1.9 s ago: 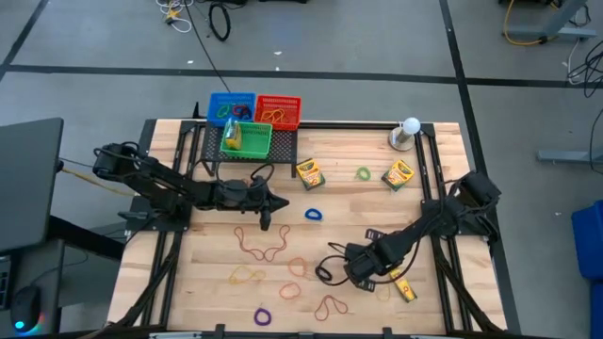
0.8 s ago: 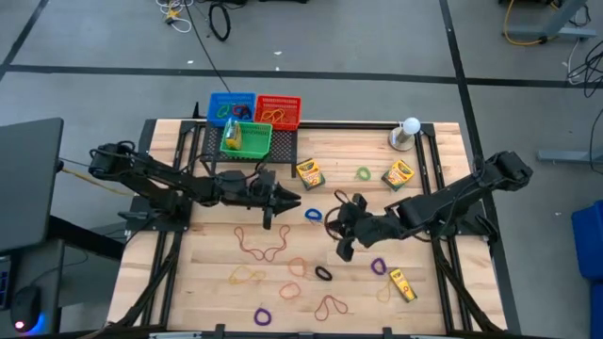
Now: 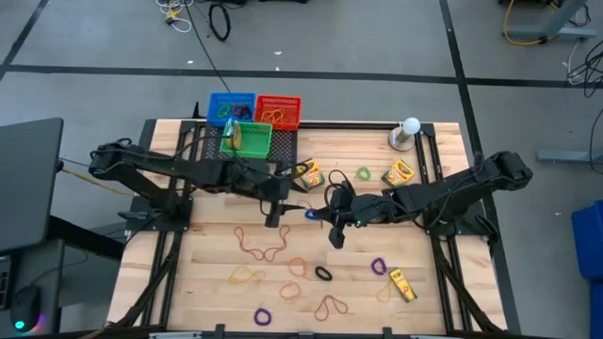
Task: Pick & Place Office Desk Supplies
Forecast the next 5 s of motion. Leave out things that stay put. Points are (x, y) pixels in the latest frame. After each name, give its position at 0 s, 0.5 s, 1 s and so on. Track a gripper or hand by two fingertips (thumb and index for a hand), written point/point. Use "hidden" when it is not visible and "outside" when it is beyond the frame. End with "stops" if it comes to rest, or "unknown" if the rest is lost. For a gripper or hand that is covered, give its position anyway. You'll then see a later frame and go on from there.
orange rubber band: (310, 213) (307, 212) (304, 211) (301, 140) (285, 103) (283, 107) (282, 112) stops
robot's left gripper: (307, 193)/(305, 208) (312, 199)/(308, 214) (307, 203)/(306, 205) (290, 159)/(290, 159) (274, 89)/(274, 89) (278, 101)/(279, 103) (274, 106)/(277, 114) (278, 96)/(279, 98) (296, 127)/(296, 128) (285, 165)/(285, 166) (276, 211)/(276, 212)
robot's right gripper: (313, 213)/(313, 213) (311, 212)/(311, 212) (309, 213)/(309, 213) (309, 213)/(311, 205) (310, 209)/(310, 208) (310, 209)/(310, 209) (310, 209)/(310, 209) (311, 204)/(311, 204) (315, 201)/(315, 200) (321, 202)/(322, 202) (332, 208)/(334, 206)

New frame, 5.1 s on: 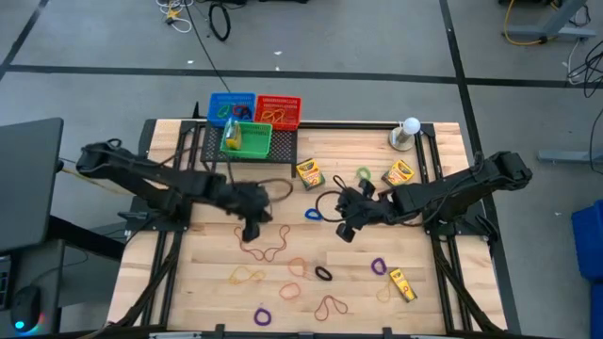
yellow rubber band: (247, 276) (247, 276) (247, 276) (249, 276) (259, 262) (273, 233) (282, 189) (289, 137) (278, 97) (282, 102) (284, 110)
robot's left gripper: (272, 220)/(272, 220) (246, 261)/(246, 265) (252, 268)/(253, 280) (256, 272)/(258, 281) (266, 254)/(266, 254) (275, 218)/(275, 218) (285, 188)/(285, 188) (286, 128)/(286, 128) (270, 83)/(271, 83) (280, 90)/(280, 90) (277, 102)/(277, 103)
robot's right gripper: (336, 209)/(337, 207) (339, 209)/(339, 209) (340, 209)/(341, 209) (339, 209)/(340, 208) (337, 209)/(337, 208) (323, 204)/(323, 204) (318, 197)/(319, 196) (317, 192)/(317, 191) stops

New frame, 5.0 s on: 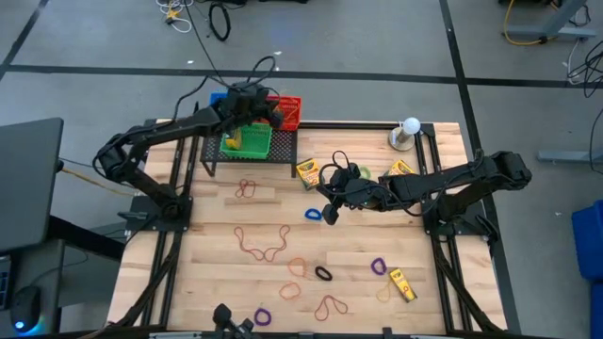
yellow crayon box: (310, 174) (310, 174) (310, 174) (310, 174) (310, 174) (310, 174) (310, 174) (311, 179) (312, 183) (311, 189) (317, 201)
blue hair tie: (314, 215) (314, 215) (314, 215) (314, 215) (314, 215) (314, 215) (314, 215) (314, 215) (314, 215) (315, 216) (321, 225)
robot's left gripper: (277, 102)/(277, 103) (269, 105)/(272, 108) (269, 90)/(276, 97) (292, 134)/(292, 135) (273, 173)/(273, 174) (270, 179)/(270, 179) stops
robot's right gripper: (317, 188)/(317, 188) (317, 185)/(317, 184) (317, 185)/(317, 184) (330, 193)/(330, 193) (333, 189)/(335, 189) (318, 173)/(326, 171) (317, 177)/(321, 176) (323, 184)/(323, 184) (326, 189)/(328, 188) (315, 184)/(320, 183) (318, 195)/(318, 195)

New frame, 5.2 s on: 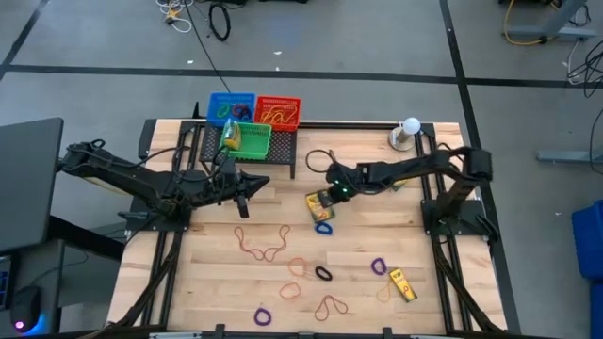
yellow crayon box: (319, 206) (327, 211) (334, 216) (337, 219) (337, 216) (336, 206) (340, 189) (339, 191) (338, 196) stops
blue hair tie: (323, 228) (324, 233) (324, 239) stops
robot's right gripper: (328, 199)/(328, 199) (347, 210)/(350, 210) (341, 204)/(346, 197) (336, 210)/(337, 202) (337, 209)/(337, 209) (342, 194)/(342, 194) (346, 183)/(346, 183) (342, 188)/(342, 188) (340, 195)/(340, 195) (338, 200)/(339, 196) (338, 202)/(339, 194)

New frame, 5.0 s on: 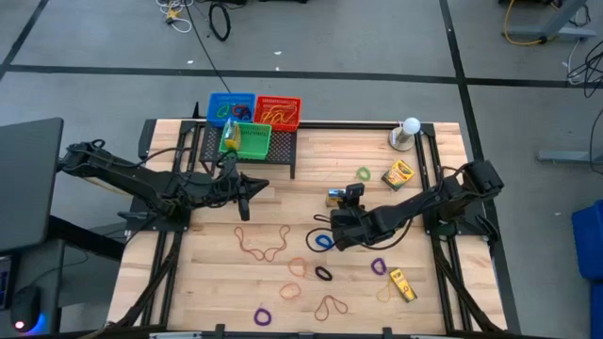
yellow crayon box: (337, 198) (337, 198) (337, 198) (337, 198) (325, 203) (303, 214) (305, 228) (300, 229) stops
robot's left gripper: (269, 182)/(269, 182) (269, 182)/(269, 182) (269, 183)/(269, 183) (269, 183)/(269, 183) (265, 182)/(265, 182) (254, 187)/(254, 188) (255, 194)/(255, 194) (256, 195)/(256, 195) (256, 195)/(256, 195) (261, 195)/(262, 196) (279, 189)/(280, 190)
robot's right gripper: (338, 202)/(339, 194) (341, 201)/(344, 191) (350, 202)/(352, 186) (345, 205)/(346, 192) (336, 201)/(335, 196) (304, 213)/(301, 207) (311, 227)/(306, 223) (306, 229)/(301, 224) (304, 224)/(295, 214) (315, 218)/(308, 205) (346, 192)/(347, 190)

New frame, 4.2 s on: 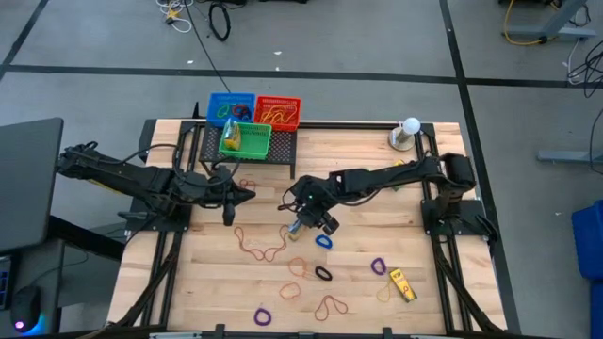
yellow crayon box: (298, 228) (298, 228) (298, 227) (298, 227) (298, 227) (298, 227) (298, 227) (297, 229) (284, 194) (272, 159) (254, 137)
hand on the left: outside outside outside outside (482, 27)/(474, 30) (496, 105)/(488, 107) (542, 218)/(531, 216) (560, 299)/(549, 295) outside outside outside
hand on the right: outside outside outside outside (541, 6)/(549, 7) (585, 104)/(591, 110) outside outside outside outside outside
robot's left gripper: (256, 194)/(256, 195) (268, 195)/(269, 196) (280, 186)/(280, 187) (282, 194)/(289, 200) (292, 209)/(305, 217) (296, 217)/(309, 224) (291, 219)/(303, 226) (293, 225)/(302, 231) (290, 218)/(294, 221) (273, 160)/(278, 162) (245, 131)/(250, 132)
robot's right gripper: (305, 223)/(296, 212) (330, 206)/(327, 195) (354, 191)/(354, 190) (360, 184)/(361, 183) stops

